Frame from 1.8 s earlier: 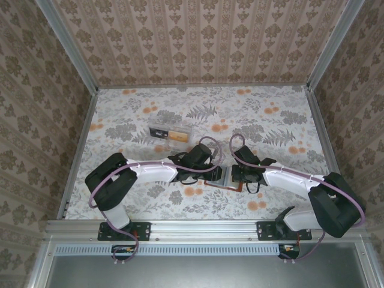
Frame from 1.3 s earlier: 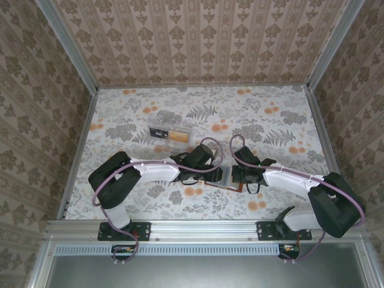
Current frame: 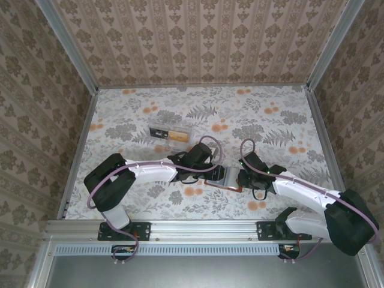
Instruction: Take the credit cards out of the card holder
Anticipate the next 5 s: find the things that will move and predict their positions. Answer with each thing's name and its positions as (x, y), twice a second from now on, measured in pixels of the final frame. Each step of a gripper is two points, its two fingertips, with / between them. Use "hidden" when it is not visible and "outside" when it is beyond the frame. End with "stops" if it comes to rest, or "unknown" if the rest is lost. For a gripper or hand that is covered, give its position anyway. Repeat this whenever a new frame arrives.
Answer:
robot's left gripper: (212, 171)/(222, 173) (211, 173)/(221, 175) (209, 173)/(219, 175) (211, 174)/(222, 176) (214, 174)/(229, 177) (224, 176)/(237, 179) (227, 177)/(239, 181) (207, 168)/(216, 169) (207, 173)/(208, 173) (209, 174)/(210, 174) (210, 175)/(210, 175)
robot's right gripper: (241, 179)/(247, 180) (240, 178)/(245, 179) (240, 178)/(245, 179) (240, 178)/(245, 179) (240, 178)/(245, 179) (244, 178)/(249, 179) (255, 177)/(262, 180) (241, 170)/(247, 172) (223, 176)/(228, 177) stops

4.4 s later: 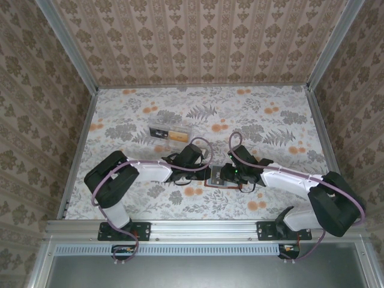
black credit card: (218, 175) (218, 175) (219, 175) (221, 175) (224, 175) (225, 175) (225, 176) (225, 176) (225, 176) (232, 174) (243, 175)
robot's left gripper: (209, 174)/(210, 174) (210, 175)/(210, 175) (210, 175)/(211, 175) (210, 174)/(210, 174) (210, 174)/(210, 174) (217, 170)/(218, 170) (217, 174)/(218, 174) stops
robot's right gripper: (222, 175)/(227, 176) (223, 177)/(227, 178) (224, 177)/(226, 178) (227, 177)/(227, 177) (231, 177)/(231, 177) (231, 177)/(232, 177) (230, 177)/(233, 178) (230, 178)/(234, 179) (230, 178)/(230, 178) (238, 176)/(238, 176) (247, 176)/(247, 176)

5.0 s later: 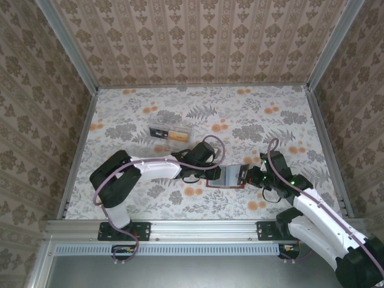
black credit card: (243, 175) (227, 156) hidden hidden (161, 138) (162, 139) (161, 140) (161, 139) (160, 135) stops
robot's left gripper: (217, 174)/(219, 175) (181, 154)/(200, 155) (131, 162)/(151, 159) (117, 170)/(139, 166) (114, 171)/(136, 166) stops
robot's right gripper: (247, 176)/(247, 176) (231, 158)/(231, 158) (184, 142)/(185, 142) (159, 130)/(159, 130) (159, 133)/(159, 133) (160, 133)/(160, 133) (160, 134)/(160, 134) (161, 135)/(161, 132) (161, 131)/(163, 126) (163, 131)/(165, 126) (158, 128)/(163, 120)

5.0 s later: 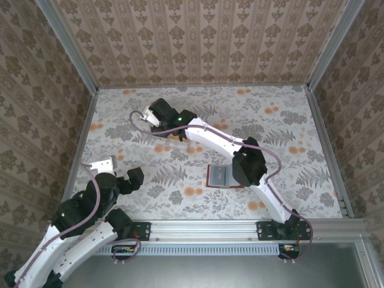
brown card holder: (226, 176) (226, 176) (226, 176) (226, 176) (226, 177) (210, 176) (202, 176) stops
black credit card: (219, 175) (219, 175) (219, 175) (219, 175) (219, 176) (203, 175) (195, 176) stops
robot's left gripper: (116, 173)/(138, 168) (126, 172)/(148, 168) (150, 169)/(171, 167) (177, 172)/(192, 172) (194, 170)/(206, 170) (187, 170)/(199, 170) (182, 175)/(193, 173) (186, 176)/(197, 174) (188, 176)/(199, 174) (193, 176)/(204, 174) (203, 171)/(215, 170)
robot's right gripper: (158, 128)/(163, 120) (181, 124)/(195, 117) (204, 146)/(224, 144) (223, 168)/(235, 168) (235, 175)/(245, 176) (222, 174)/(229, 175) (211, 174)/(218, 174) (211, 174)/(219, 174) (211, 174)/(219, 174) (211, 174)/(219, 174) (218, 176)/(226, 176)

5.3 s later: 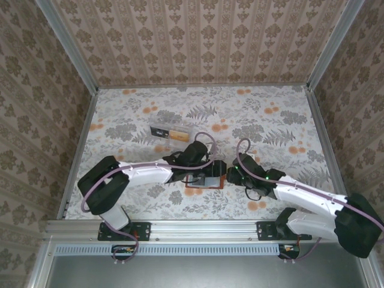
brown card holder: (205, 176) (205, 176) (205, 176) (205, 176) (205, 176) (205, 176) (205, 176) (205, 175) (205, 175) (208, 176) (214, 176)
black credit card: (199, 176) (199, 176) (199, 176) (199, 176) (199, 176) (199, 175) (199, 175) (200, 175) (203, 175) (208, 175) (216, 176)
robot's left gripper: (214, 170)/(225, 170) (210, 170)/(220, 170) (182, 164)/(187, 163) (183, 168)/(183, 168) (189, 176)/(189, 176) (191, 177)/(191, 177) (190, 178)/(190, 178) (190, 178)/(190, 178) (190, 178)/(190, 178) (189, 177)/(189, 177) (190, 174)/(190, 174)
robot's right gripper: (229, 174)/(239, 175) (232, 175)/(242, 176) (215, 171)/(222, 171) (203, 177)/(208, 177) (200, 177)/(206, 177) (201, 177)/(206, 178) (203, 177)/(207, 178) (206, 176)/(206, 176) (210, 176)/(210, 176) (213, 176)/(214, 176) (223, 177)/(223, 177)

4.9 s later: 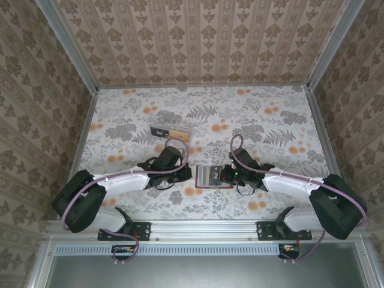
black credit card: (215, 176) (216, 176) (222, 175) (229, 173) (215, 156) (175, 142) (162, 138) stops
robot's left gripper: (190, 174)/(190, 174) (203, 171)/(203, 171) (206, 176)/(206, 176) (205, 176)/(205, 176) (173, 155)/(191, 152) (125, 168)/(143, 163) (116, 178)/(137, 171) stops
robot's right gripper: (221, 177)/(222, 177) (223, 177)/(223, 178) (225, 178)/(226, 178) (233, 174)/(233, 174) (224, 160)/(225, 160) (177, 138)/(177, 138) (156, 129)/(156, 129) (156, 132)/(156, 131) (159, 130)/(159, 130) stops

